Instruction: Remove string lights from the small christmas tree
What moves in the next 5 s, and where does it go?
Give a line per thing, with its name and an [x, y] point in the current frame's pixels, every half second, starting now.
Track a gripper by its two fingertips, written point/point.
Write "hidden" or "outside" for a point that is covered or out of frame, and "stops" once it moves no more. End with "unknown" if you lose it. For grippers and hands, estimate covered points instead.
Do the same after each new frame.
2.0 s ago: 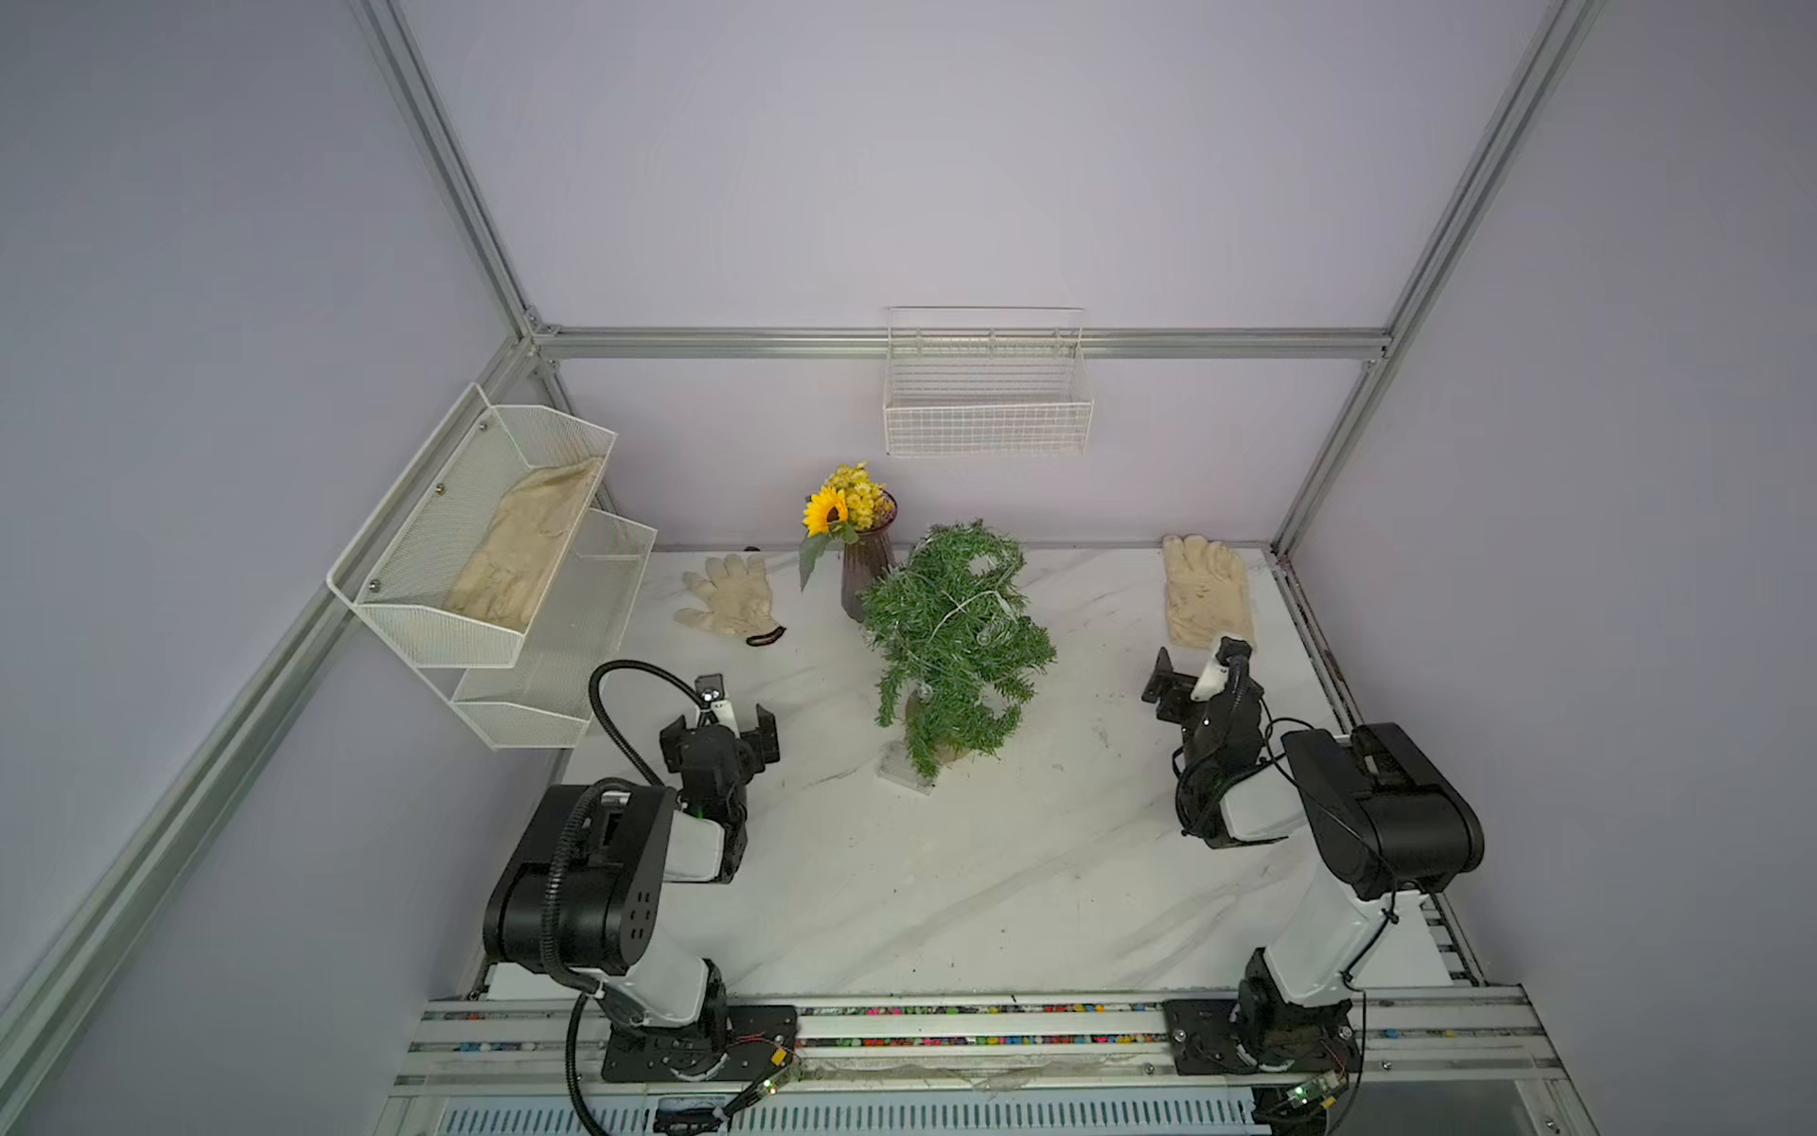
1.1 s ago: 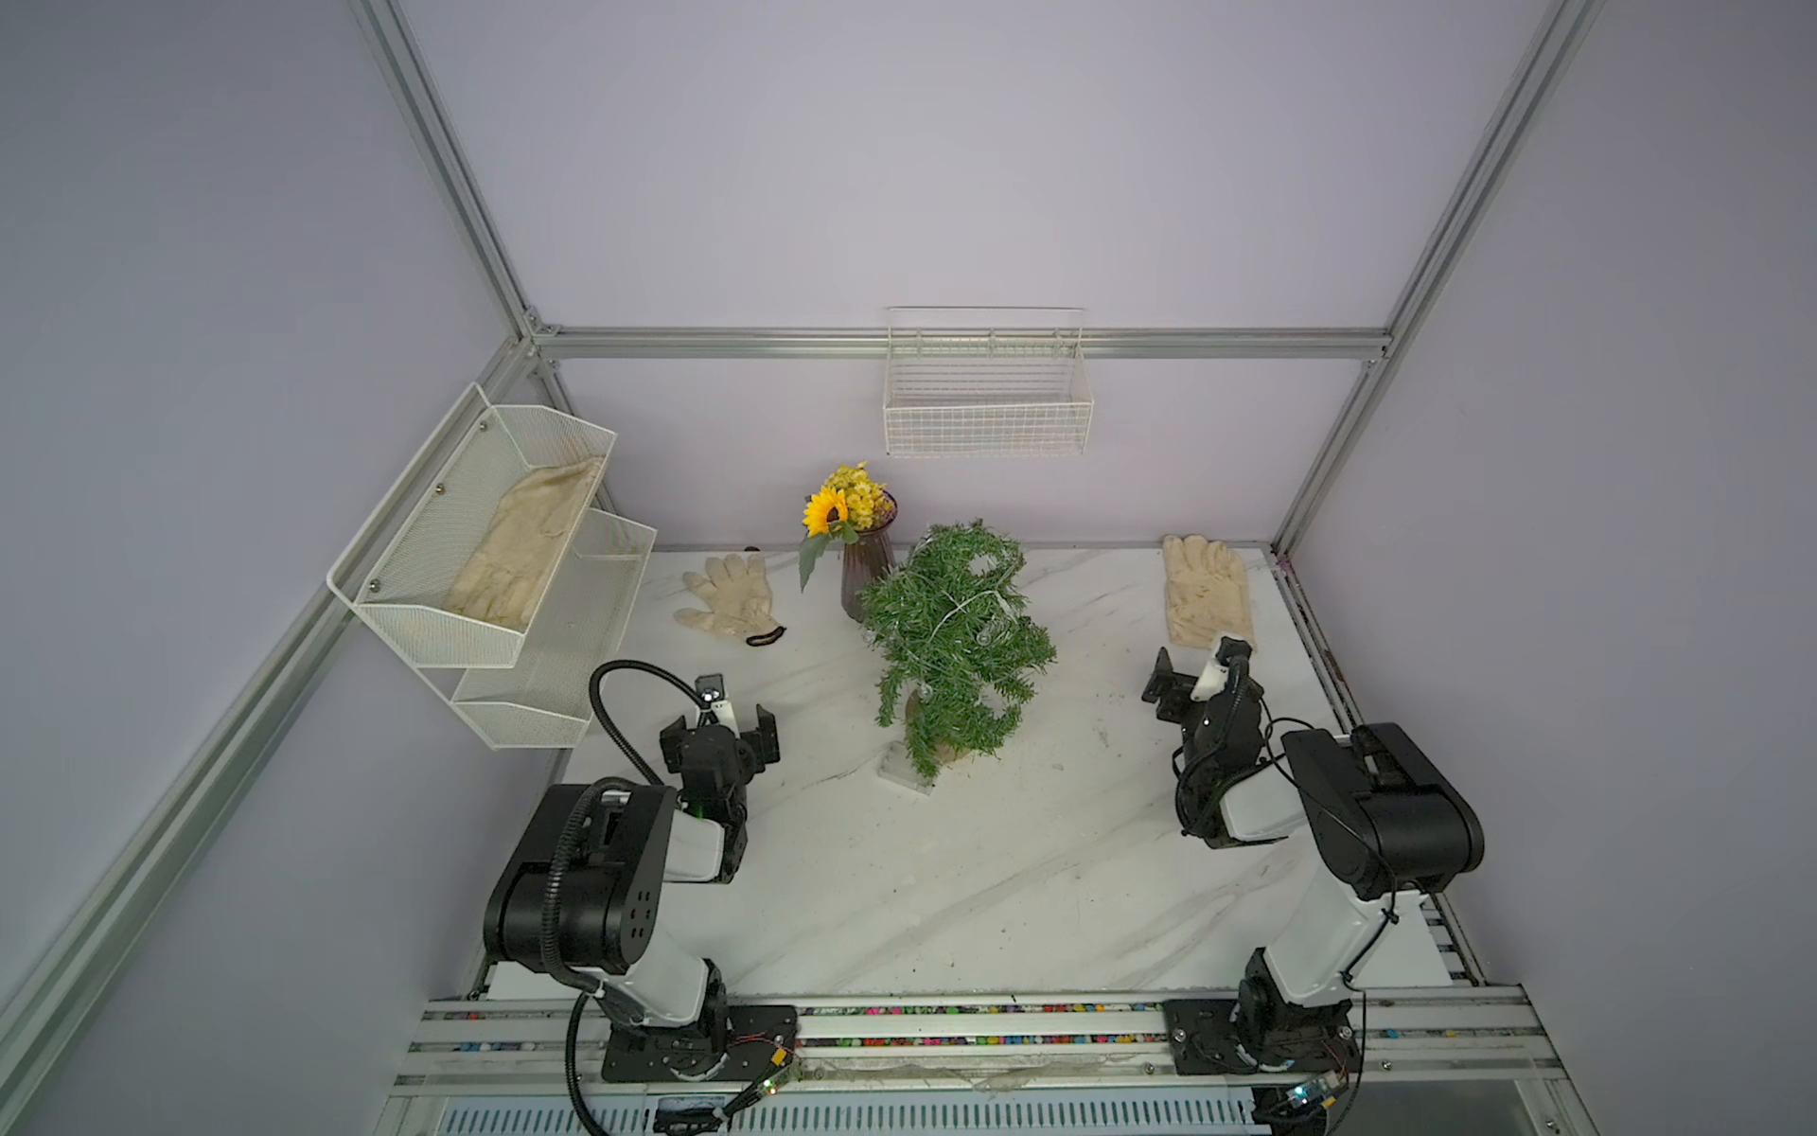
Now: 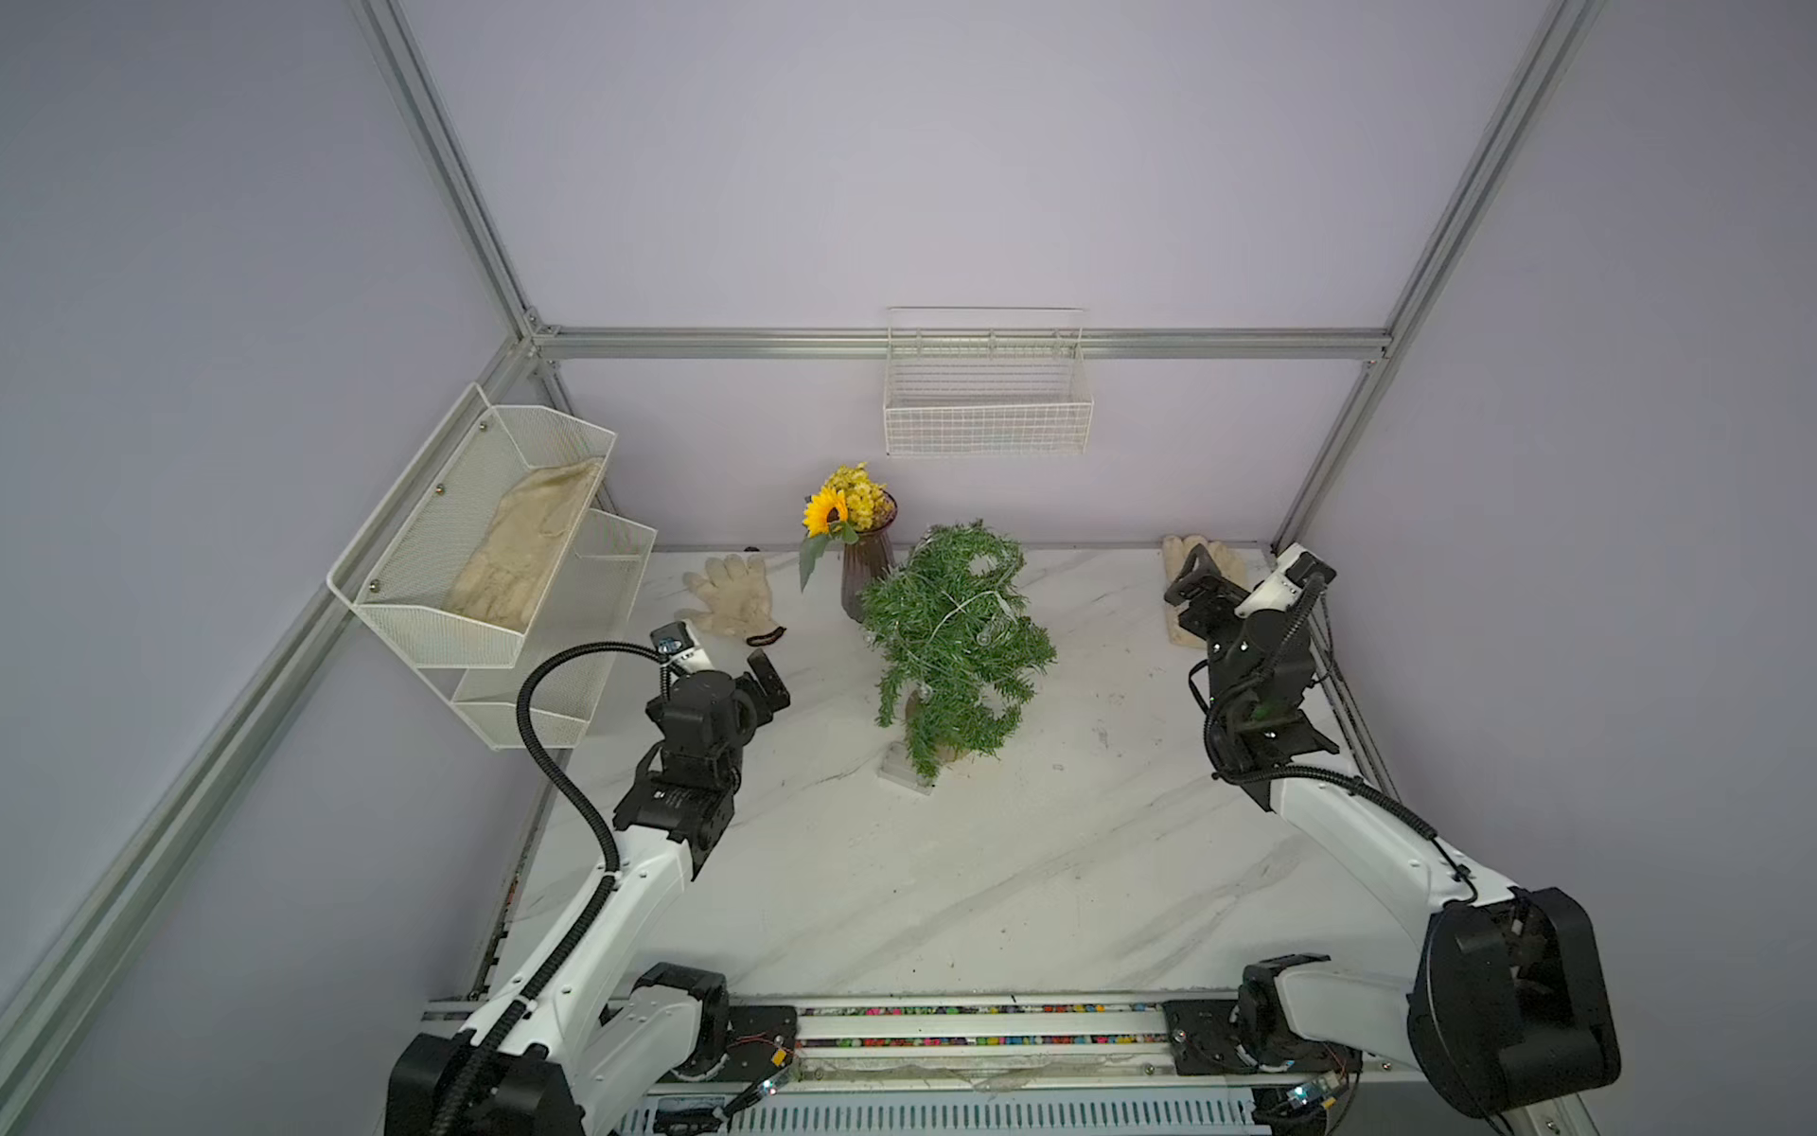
robot's left gripper: [689, 683]/[761, 654] [792, 705]/[842, 695] [912, 706]/[938, 716] [904, 683]/[922, 691] [914, 684]/[933, 692] [913, 681]/[935, 691] [917, 680]/[938, 689] [925, 683]/[931, 686] [925, 695]/[931, 697] [928, 683]/[931, 685] [944, 673]/[946, 674]
robot's right gripper: [1199, 549]/[1260, 585] [1104, 667]/[1158, 685] [1095, 673]/[1148, 687] [1094, 672]/[1145, 685] [1094, 671]/[1144, 684] [1084, 672]/[1132, 682] [1077, 674]/[1123, 682] [1074, 678]/[1117, 685] [1072, 676]/[1116, 683] [1058, 619]/[1092, 624] [1041, 604]/[1060, 614]

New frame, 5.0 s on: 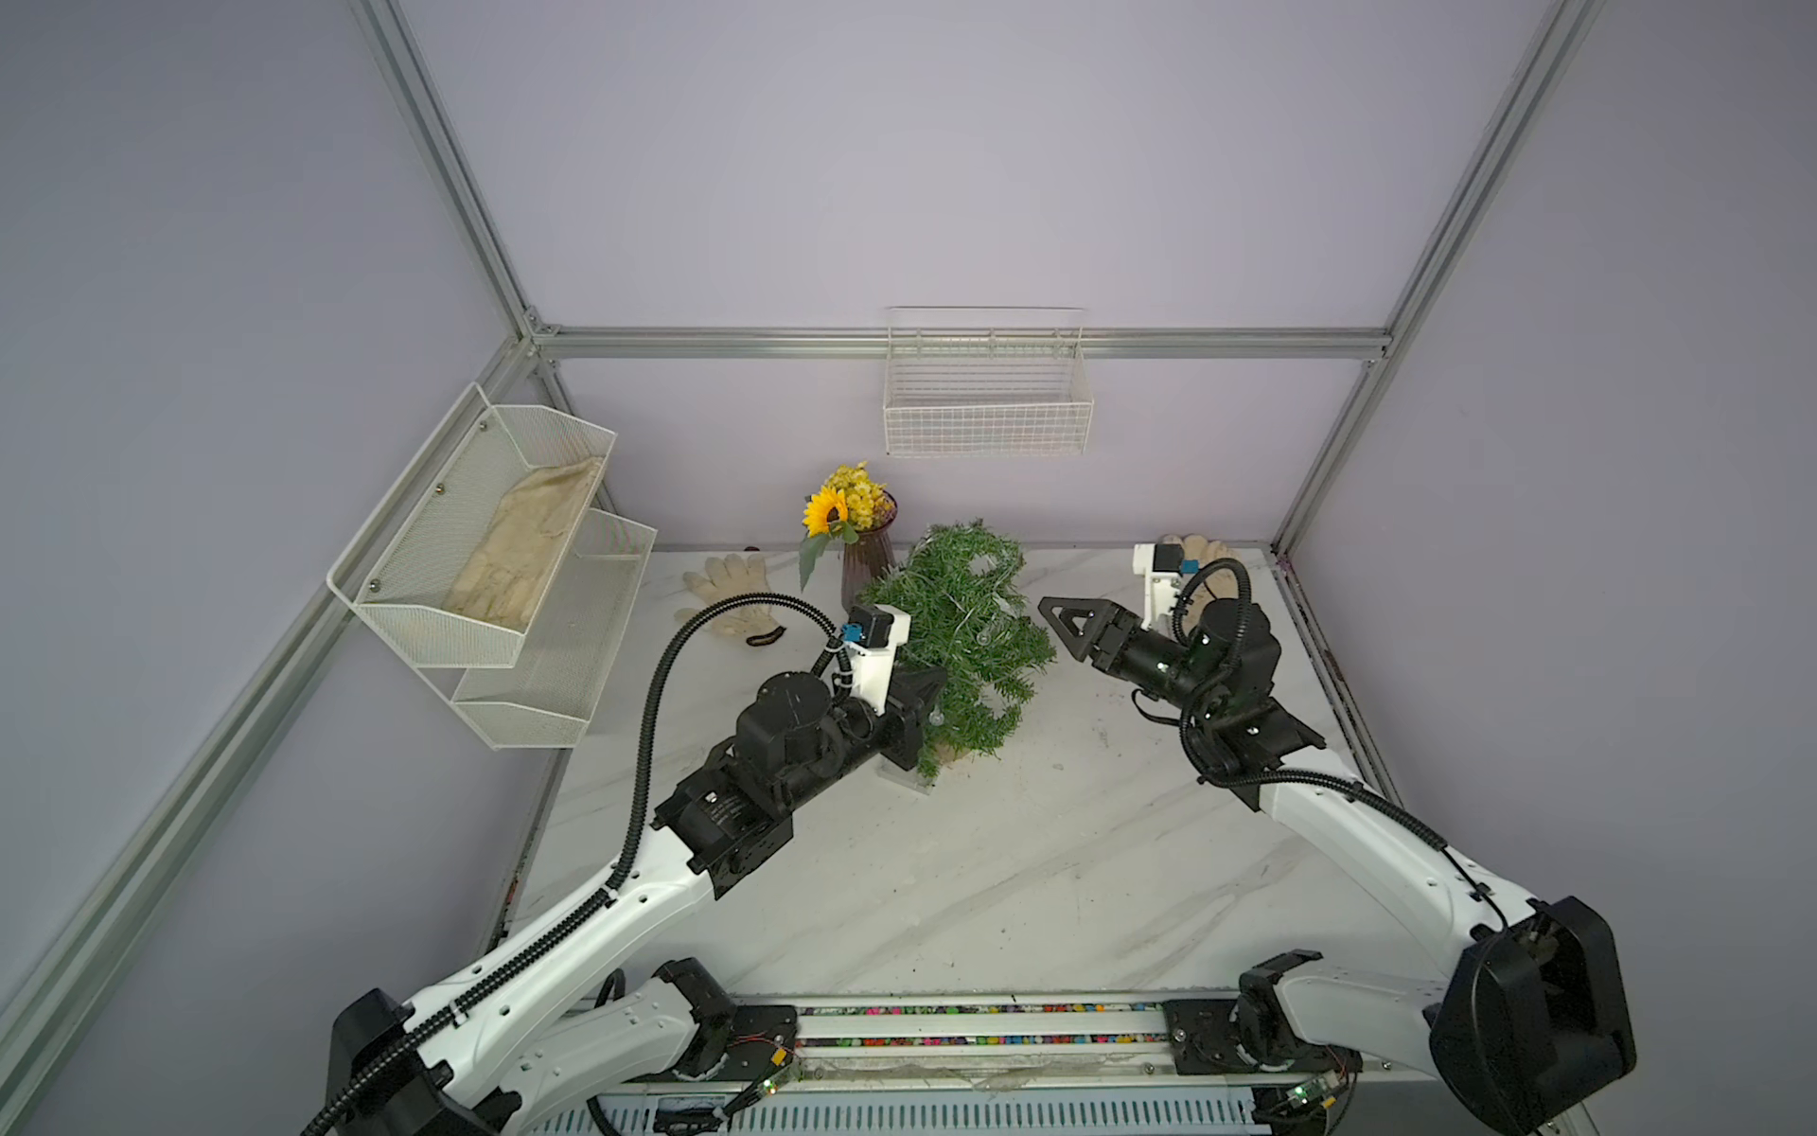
robot's left gripper: [944, 673]/[946, 674] [898, 672]/[901, 672] [876, 670]/[879, 671] [872, 671]/[874, 671] [875, 674]/[878, 675] [877, 675]/[879, 675] [880, 678]/[882, 678] [868, 678]/[870, 678] [850, 684]/[852, 684] [832, 653]/[851, 651] [839, 644]/[868, 642]
robot's right gripper: [1041, 604]/[1060, 614] [955, 663]/[967, 664] [935, 668]/[948, 670] [932, 663]/[940, 664] [946, 655]/[948, 655] [948, 656]/[950, 656] [970, 643]/[973, 643] [1030, 580]/[1032, 581] [1084, 489]/[1087, 490] [976, 385]/[978, 386] [995, 441]/[997, 441]

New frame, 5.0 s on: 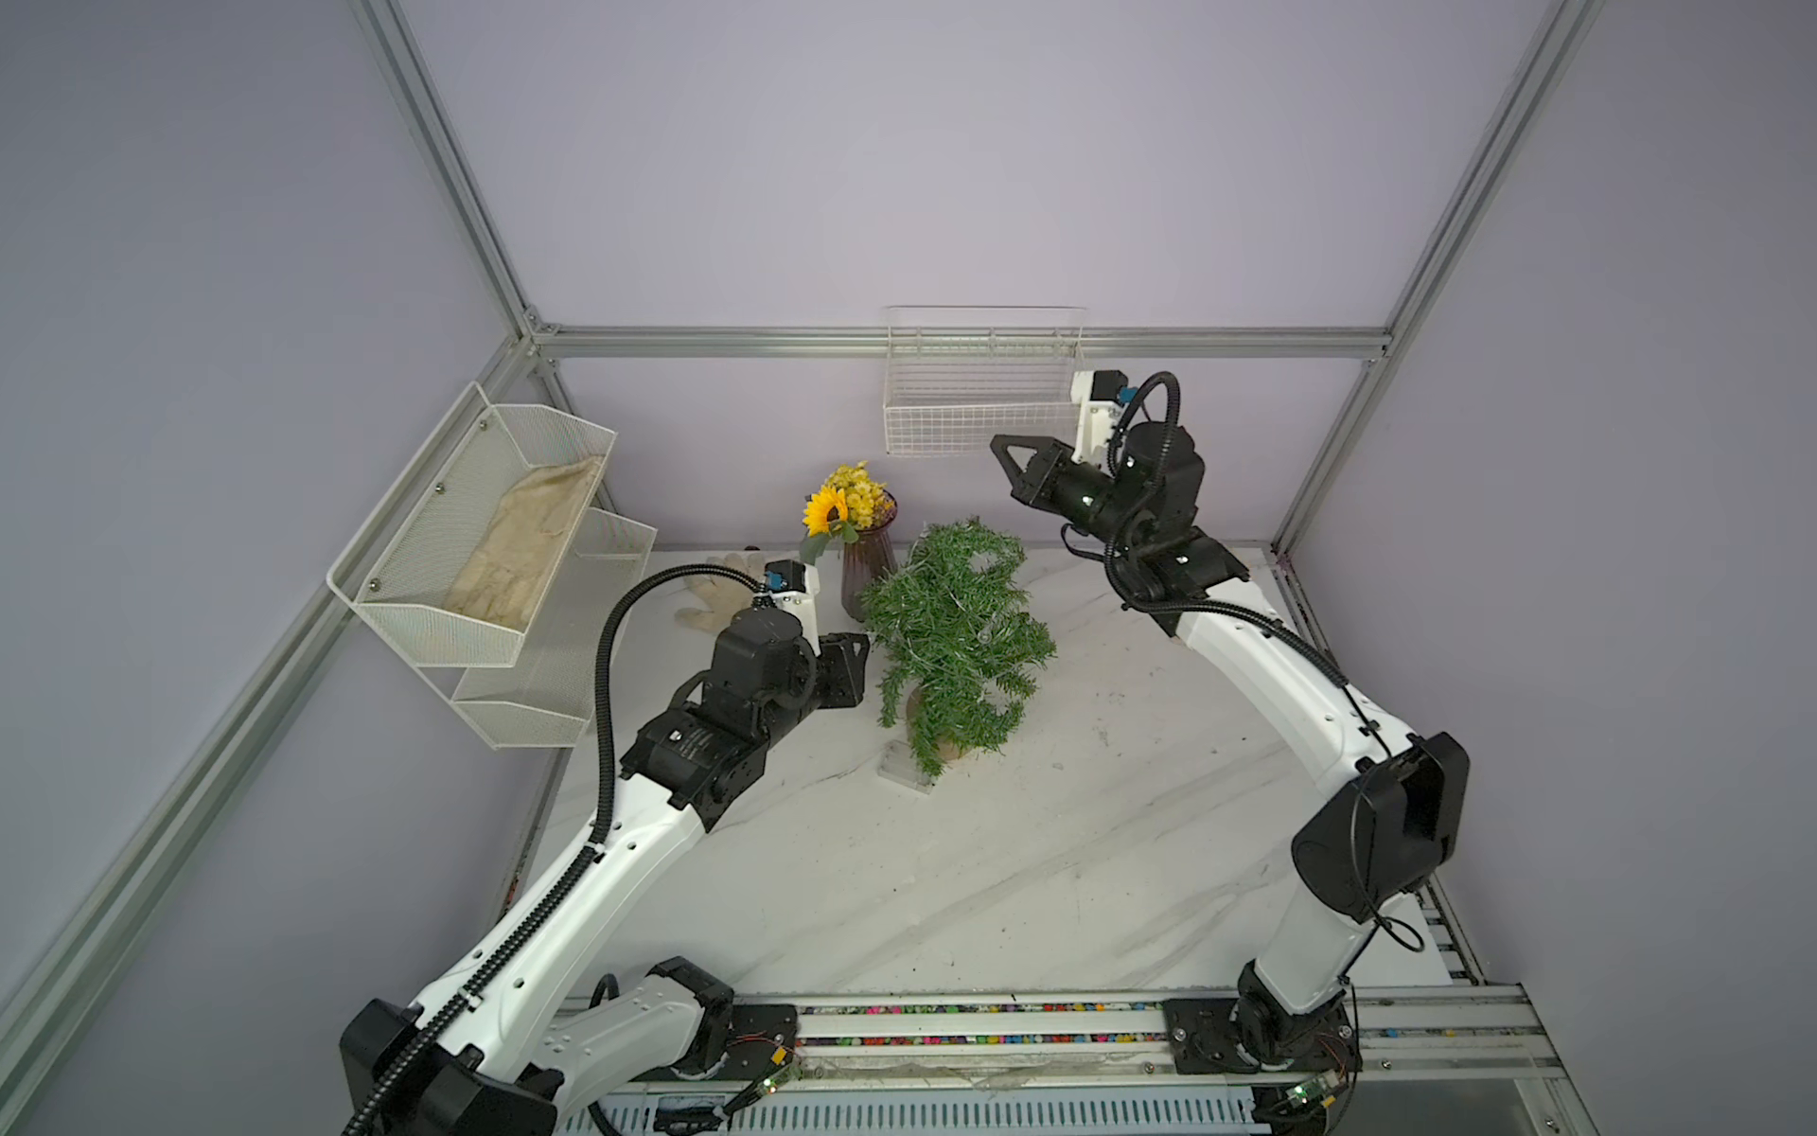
robot's right gripper: [995, 441]/[997, 441] [1067, 495]/[1083, 507] [1030, 606]/[1043, 632] [1007, 620]/[1032, 634] [983, 645]/[1003, 650] [980, 648]/[999, 649] [989, 643]/[998, 643] [993, 655]/[1002, 656] [996, 624]/[1006, 639] [980, 625]/[984, 660] [958, 630]/[958, 670]

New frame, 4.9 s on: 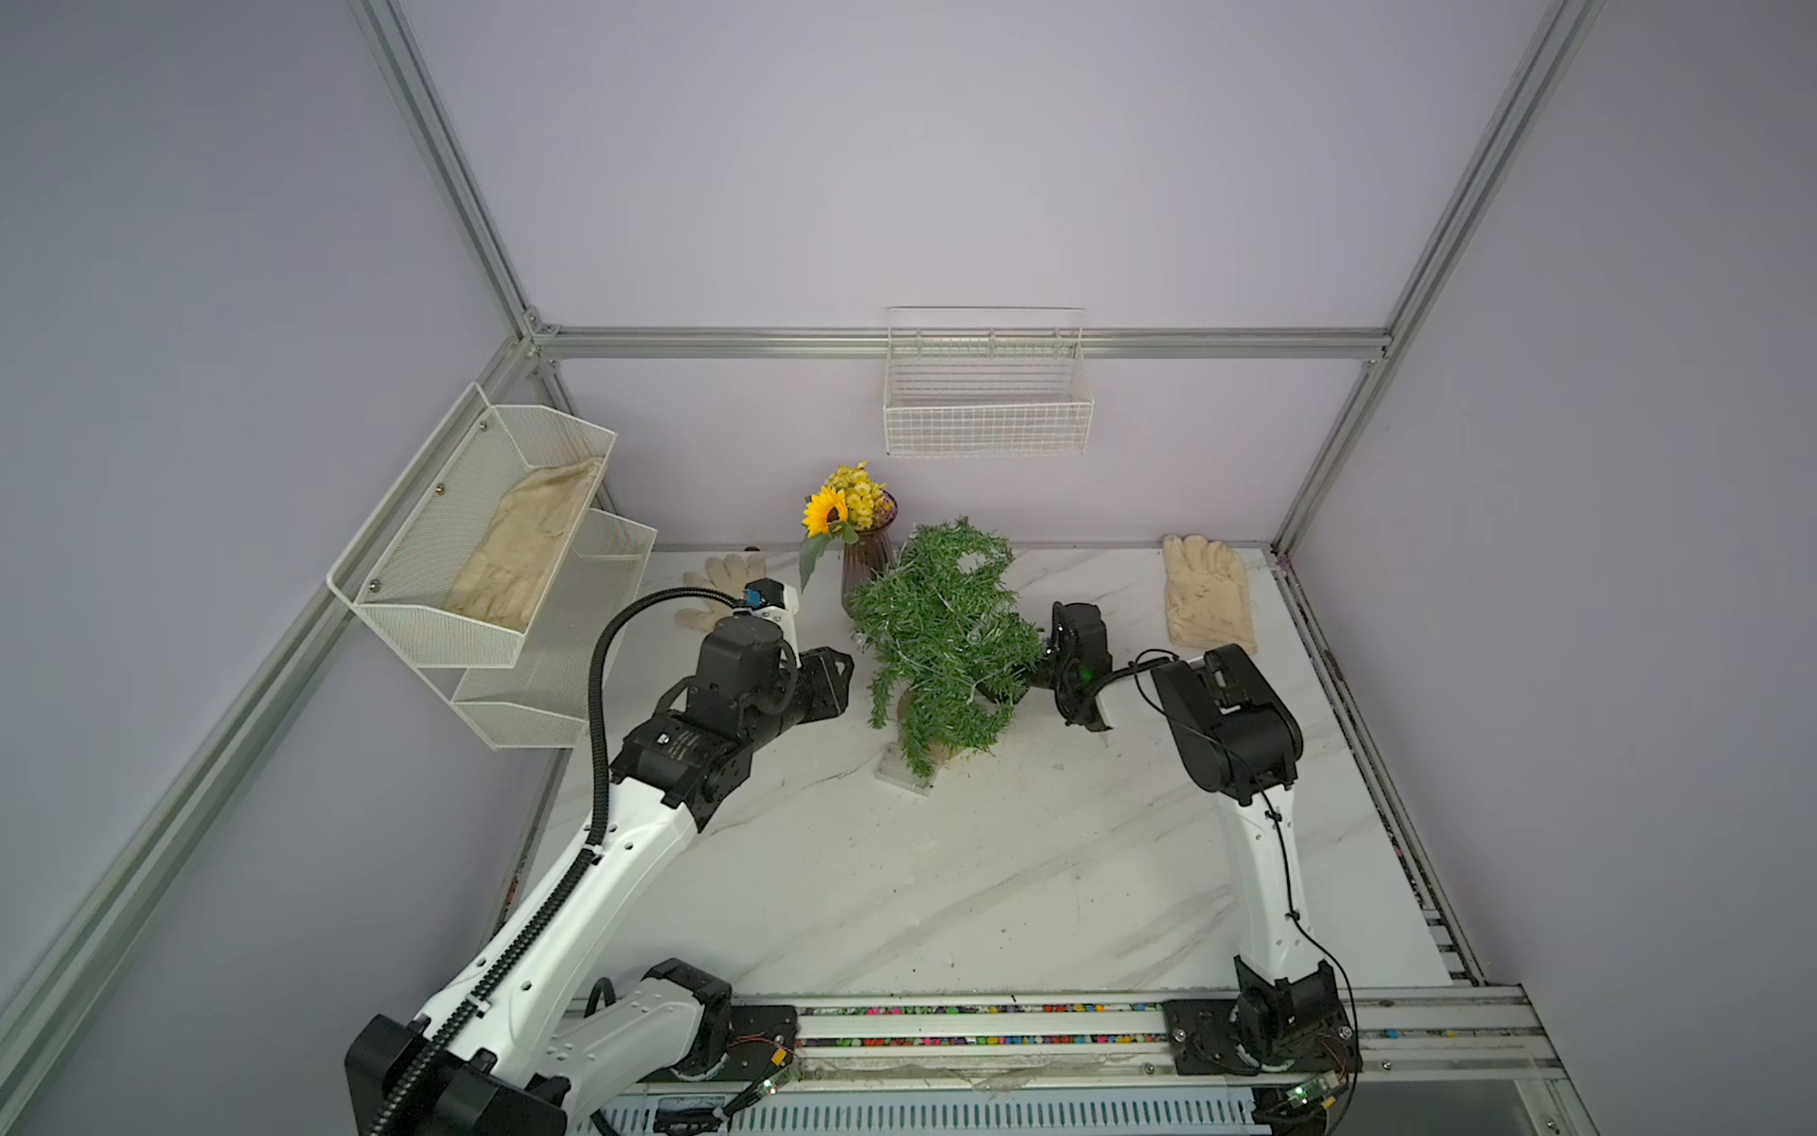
clear string lights: [954, 625] [954, 625] [954, 625] [954, 625] [954, 625] [955, 619] [956, 609] [955, 593] [933, 577] [915, 569] [909, 568]
robot's left gripper: [825, 668]/[852, 662] [826, 668]/[852, 662] [826, 669]/[852, 663] [826, 672]/[851, 665] [824, 682]/[849, 676] [823, 685]/[847, 678] [822, 688]/[847, 682] [820, 686]/[846, 680] [813, 609]/[847, 605] [849, 495]/[890, 499] [824, 428]/[881, 462]
robot's right gripper: [961, 634]/[962, 674] [956, 613]/[953, 653] [958, 615]/[957, 620] [990, 608]/[987, 627] [967, 589]/[956, 647] [948, 602]/[945, 615] [986, 569]/[986, 572] [1009, 458]/[1010, 462] [943, 388]/[944, 391] [879, 401]/[880, 404] [874, 399]/[875, 402]

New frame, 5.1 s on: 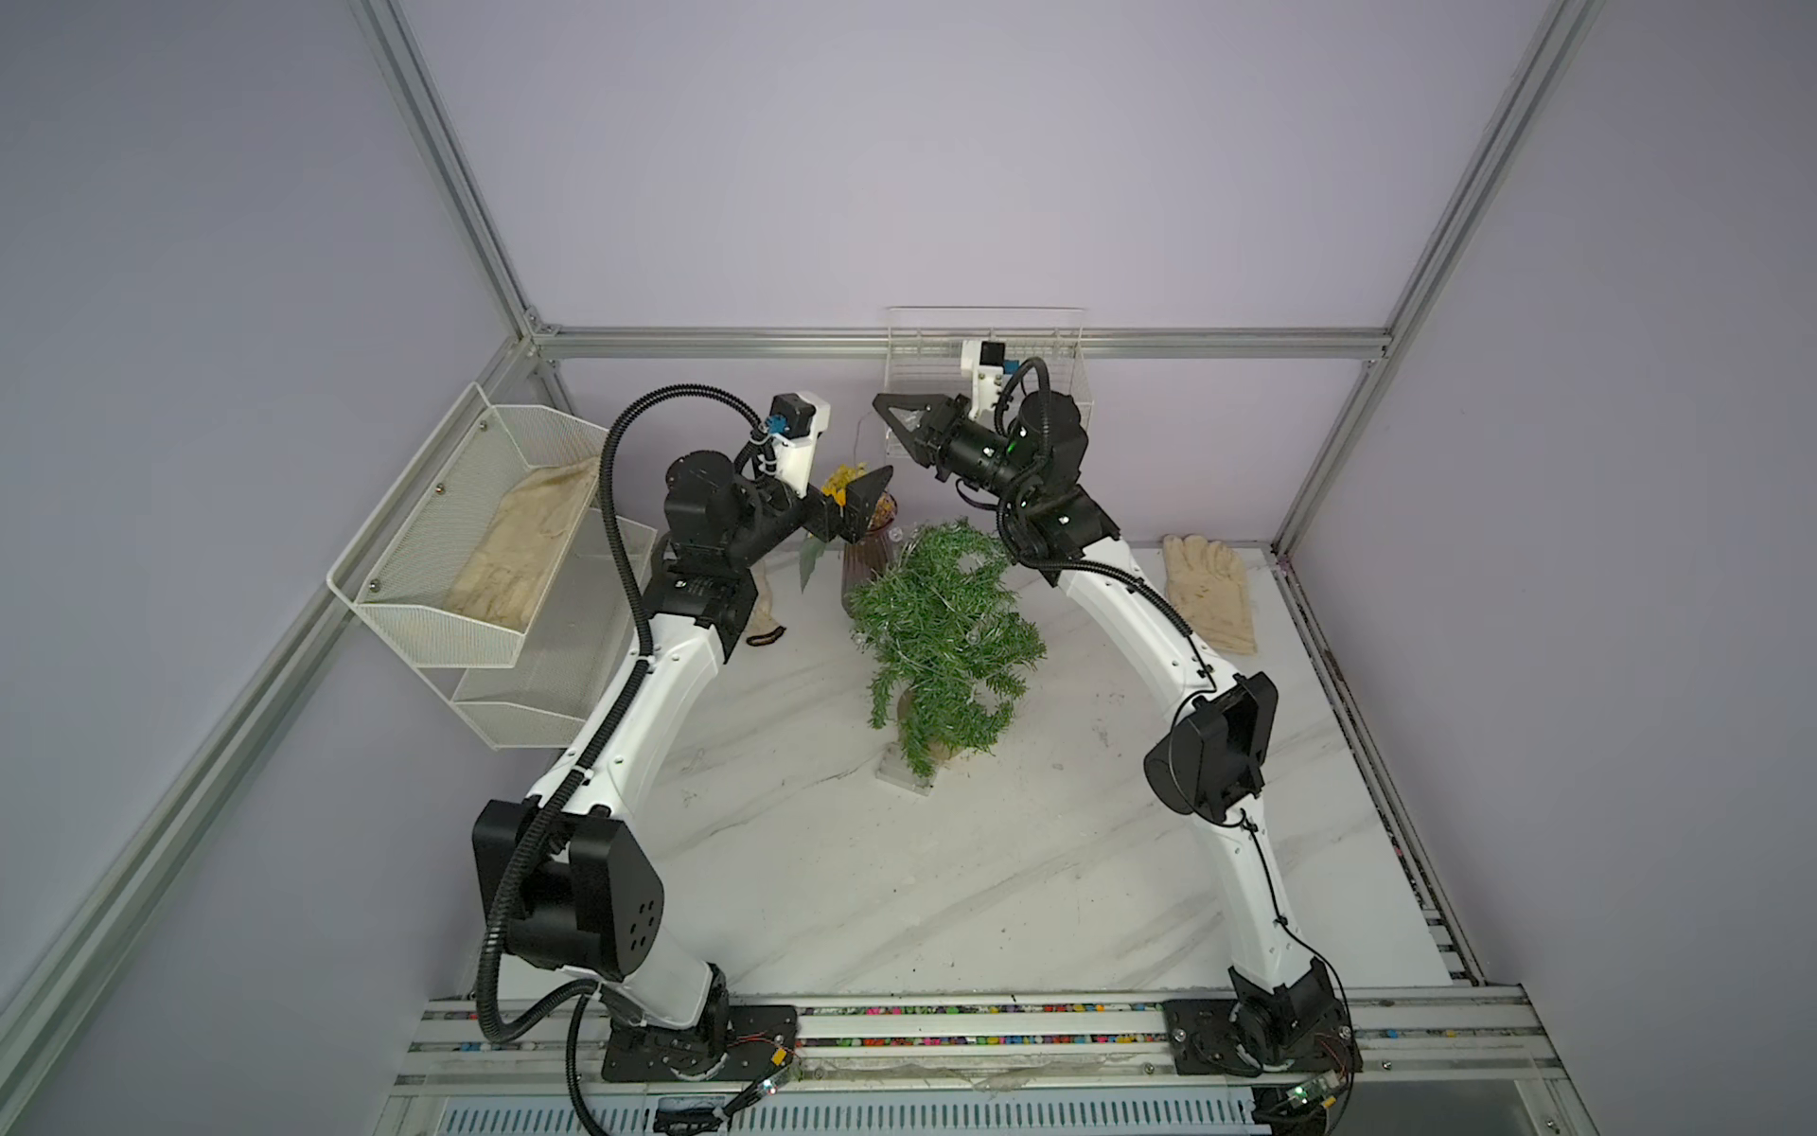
clear string lights: [908, 568] [911, 571] [911, 571] [911, 570] [901, 562] [866, 540] [868, 553] [861, 551] [908, 559] [964, 517] [1005, 522]
robot's left gripper: [825, 425]/[889, 469] [850, 465]/[897, 507] [875, 450]/[898, 475] [892, 457]/[893, 458] [861, 436]/[862, 437] [788, 403]/[790, 404] [761, 432]/[763, 432] [756, 445]/[758, 445] [876, 438]/[878, 439] [981, 363]/[984, 363] [1044, 383]/[1046, 384]
robot's right gripper: [874, 400]/[874, 402] [869, 406]/[870, 408] [867, 411]/[868, 413] [868, 417]/[868, 419] [892, 408]/[919, 443] [1040, 482]/[1079, 518] [1025, 553]/[1063, 585] [1026, 614]/[1060, 640] [1047, 551]/[1071, 568] [1033, 575]/[1047, 582] [1031, 598]/[1042, 601]

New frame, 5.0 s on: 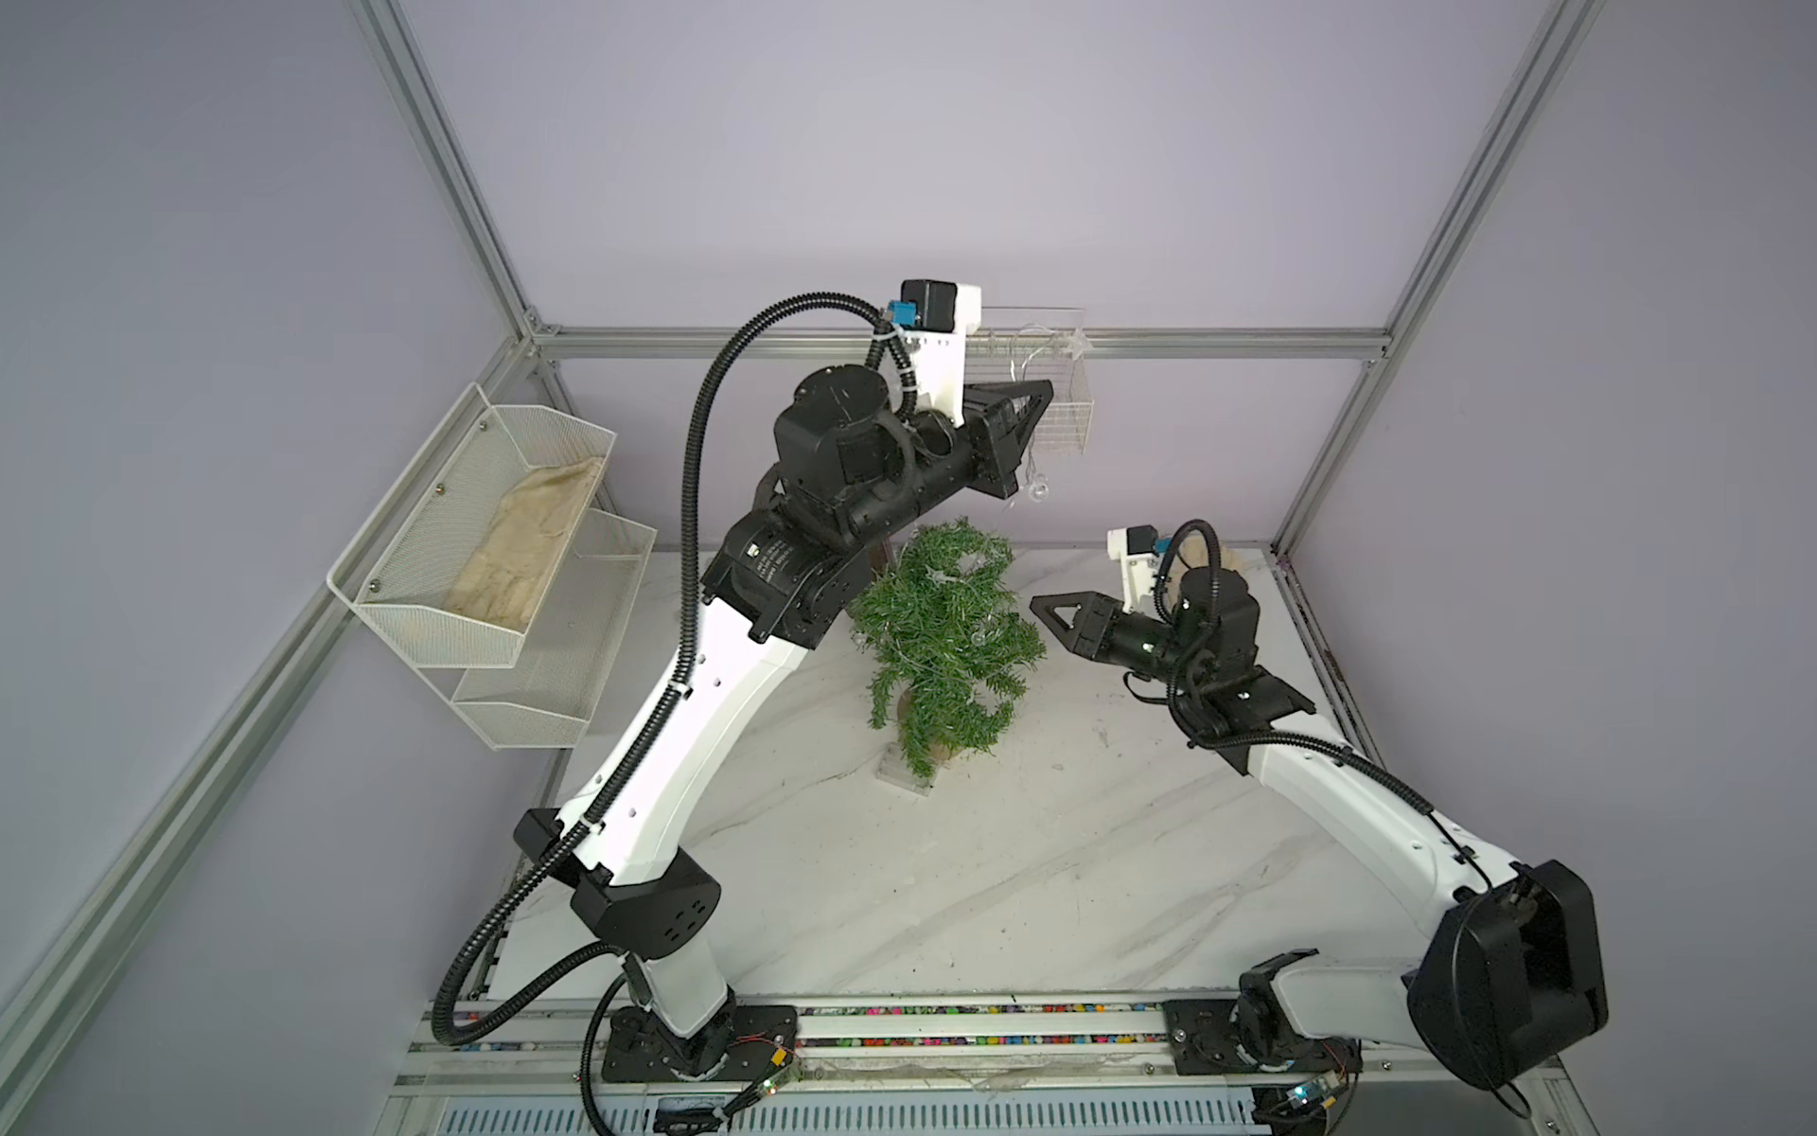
clear string lights: [1008, 523] [1008, 523] [1010, 528] [1009, 527] [1005, 523] [1017, 525] [1009, 513] [932, 511] [904, 528] [898, 541] [900, 548]
robot's left gripper: [1047, 387]/[1049, 387] [1049, 391]/[1052, 391] [1047, 390]/[1049, 391] [1041, 387]/[1043, 387] [1033, 379]/[1035, 380] [1036, 382]/[1038, 382] [1042, 402]/[1045, 402] [886, 388]/[888, 388] [841, 443]/[844, 443] [853, 459]/[858, 460] [871, 475]/[881, 477]
robot's right gripper: [1031, 603]/[1041, 606] [993, 641]/[1005, 637] [995, 629]/[1011, 625] [1001, 637]/[1026, 631] [990, 611]/[1006, 607] [1024, 594]/[1026, 594] [1035, 472]/[1037, 473] [954, 398]/[956, 399] [874, 389]/[876, 389] stops

